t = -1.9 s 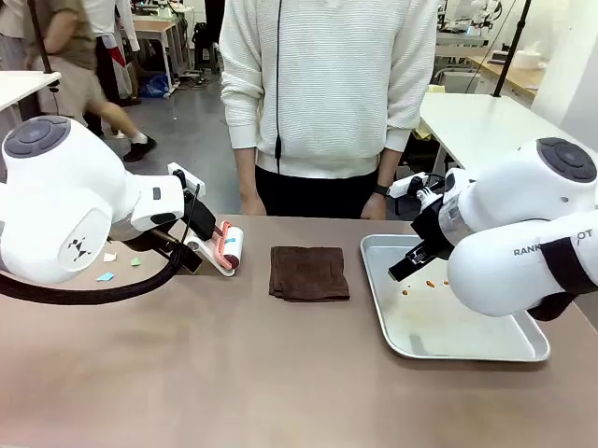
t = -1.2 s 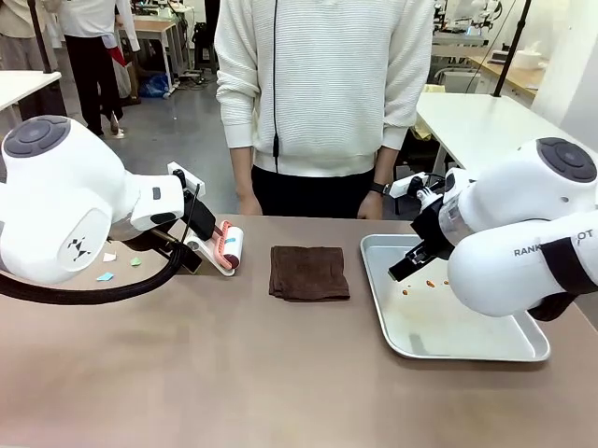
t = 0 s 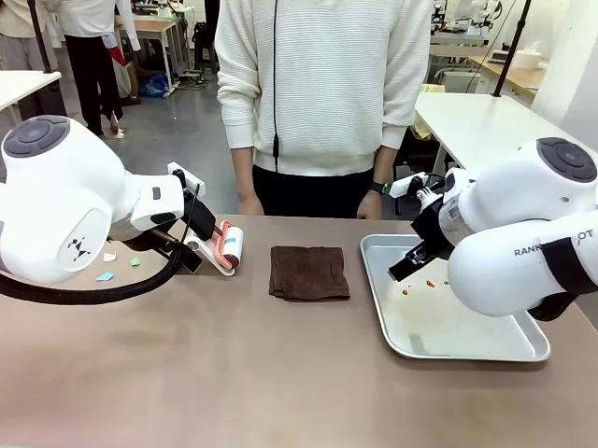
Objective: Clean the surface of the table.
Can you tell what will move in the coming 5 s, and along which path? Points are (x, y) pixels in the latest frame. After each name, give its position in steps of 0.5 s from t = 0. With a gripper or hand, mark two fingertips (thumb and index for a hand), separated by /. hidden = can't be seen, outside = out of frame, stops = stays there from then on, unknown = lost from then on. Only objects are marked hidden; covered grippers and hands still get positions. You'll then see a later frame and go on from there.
robot's left gripper: (194, 268)/(161, 246) (184, 296)/(148, 279) (159, 236)/(129, 242) outside outside outside outside outside (41, 161)/(19, 207) (136, 194)/(99, 227) (164, 232)/(124, 258)
robot's right gripper: (423, 252)/(393, 274) (433, 285)/(400, 295) (494, 267)/(467, 256) outside outside outside outside outside (540, 210)/(521, 167) (392, 241)/(356, 214) (361, 268)/(324, 247)

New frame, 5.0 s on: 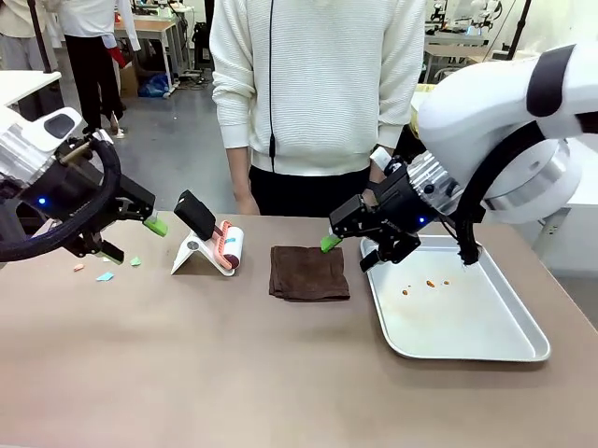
robot's left gripper: (164, 232)/(124, 258) (158, 230)/(119, 256) (169, 224)/(130, 250) (187, 193)/(150, 218) (204, 194)/(168, 215) (208, 195)/(174, 214) (201, 202)/(169, 222) (204, 204)/(173, 225) (198, 213)/(186, 222) (196, 214)/(196, 215) (200, 210)/(193, 215)
robot's right gripper: (361, 268)/(324, 247) (363, 269)/(326, 248) (356, 262)/(320, 242) (335, 244)/(300, 230) (337, 258)/(301, 246) (337, 256)/(300, 244) (351, 264)/(313, 256) (348, 272)/(310, 266) (339, 274)/(316, 270) (334, 274)/(320, 272) (327, 273)/(324, 272)

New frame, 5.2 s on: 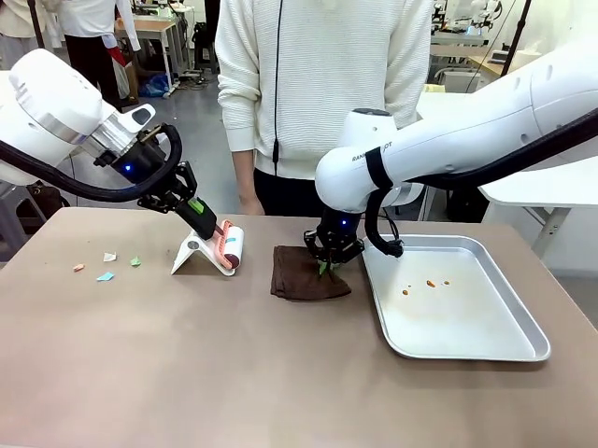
lint roller with black handle: (212, 231) (216, 224) (216, 206) (163, 206) (76, 223) (6, 241) (2, 235) stops
brown cloth: (309, 273) (305, 272) (301, 263) (342, 248) (423, 235) (540, 231) (587, 243) stops
hand on the right: outside outside (360, 219)/(367, 231) (359, 219)/(367, 231) (358, 219)/(366, 231) (356, 219)/(363, 230) (354, 217)/(361, 228) (349, 209)/(352, 220) (344, 201)/(344, 212) (345, 196)/(347, 208) (369, 199)/(393, 219)
robot's left gripper: (200, 210)/(193, 215) (199, 207)/(192, 212) (205, 184)/(200, 191) (160, 178)/(157, 188) (40, 202)/(42, 215) outside outside stops
robot's right gripper: (327, 273)/(324, 272) (325, 272)/(321, 271) (310, 247)/(307, 245) (325, 213)/(324, 209) (428, 215)/(429, 211) (560, 206)/(562, 201) outside stops

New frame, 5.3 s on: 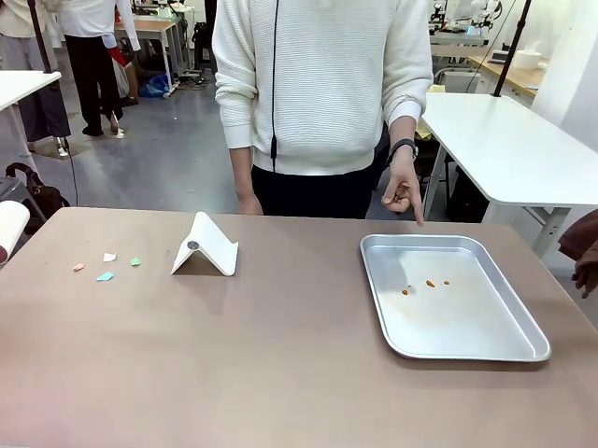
brown cloth: (588, 247) (583, 243) (569, 241) (520, 244) (476, 252) (457, 271) (443, 275) (432, 282) (427, 292) (431, 301) (442, 292)
hand on the left: (261, 219)/(253, 231) (260, 219)/(253, 231) (260, 219)/(252, 231) (259, 219)/(252, 231) (259, 220)/(251, 231) (256, 220)/(248, 232) (244, 220)/(237, 232) (235, 220)/(229, 233) (230, 223)/(225, 235) (227, 224)/(221, 235) (248, 222)/(241, 233)
hand on the right: (384, 202)/(421, 225) (382, 202)/(418, 225) (380, 202)/(414, 225) (378, 202)/(412, 226) (376, 202)/(410, 226) (373, 204)/(403, 227) (360, 212)/(375, 226) (352, 217)/(359, 226) (352, 217)/(358, 227) (351, 217)/(358, 228) (360, 219)/(366, 230)
robot's right gripper: outside outside (586, 208)/(588, 204) (495, 203)/(494, 200) (479, 239)/(476, 237) (459, 261)/(456, 260) (444, 268)/(441, 267) (416, 279)/(413, 278) (400, 291)/(397, 290) (427, 304)/(424, 305) (446, 293)/(443, 293)

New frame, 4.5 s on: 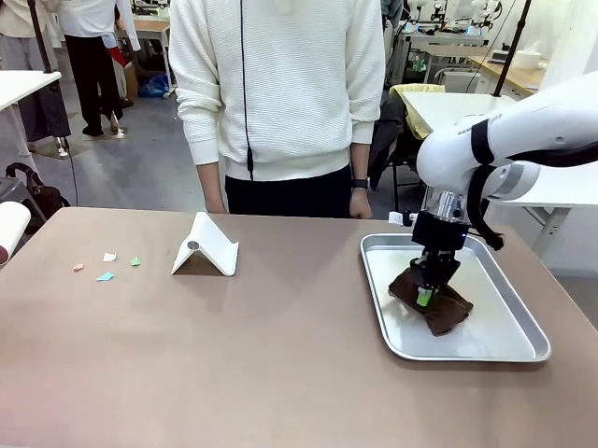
brown cloth: (431, 301) (442, 292) (447, 286) (438, 270) (481, 248) (560, 245) (590, 250) stops
hand on the left: (227, 224)/(221, 235) (248, 222)/(241, 233) (262, 222)/(254, 233) (264, 223)/(256, 234) (264, 223)/(257, 234) (263, 223)/(256, 234) (263, 223)/(255, 234) (263, 223)/(255, 234) (263, 222)/(256, 234) stops
hand on the right: (351, 217)/(358, 228) (360, 219)/(366, 230) (366, 221)/(372, 232) stops
robot's right gripper: (427, 304)/(424, 305) (446, 293)/(443, 293) (430, 275)/(427, 274) (433, 256)/(431, 253) (479, 222)/(479, 218) outside outside stops

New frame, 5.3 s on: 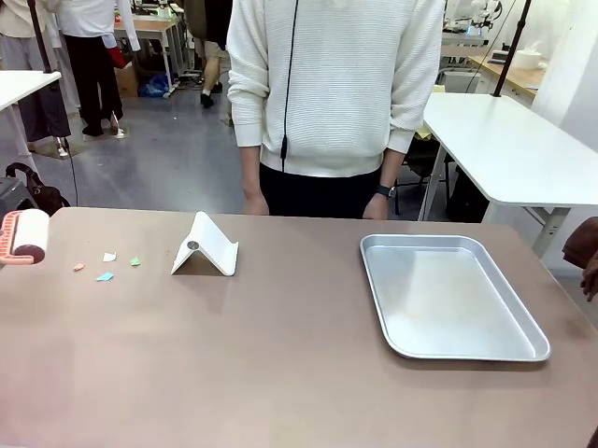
lint roller with black handle: (6, 237) (18, 247) (30, 258) (38, 263) (55, 256) (76, 250) (97, 244) (114, 235) (101, 215) (40, 203) (1, 215)
blue paper scrap: (106, 277) (106, 277) (106, 277) (106, 277) (106, 277) (122, 267) (138, 257) (152, 245) (147, 224) (116, 205) hidden
white paper scrap: (109, 257) (109, 257) (109, 257) (109, 257) (109, 257) (119, 248) (129, 239) (139, 228) (137, 203) (108, 181) hidden
robot's left gripper: outside outside outside outside (23, 249)/(18, 257) (54, 238)/(49, 247) (76, 232)/(71, 240) (93, 226)/(87, 234) (78, 200)/(76, 209) outside outside

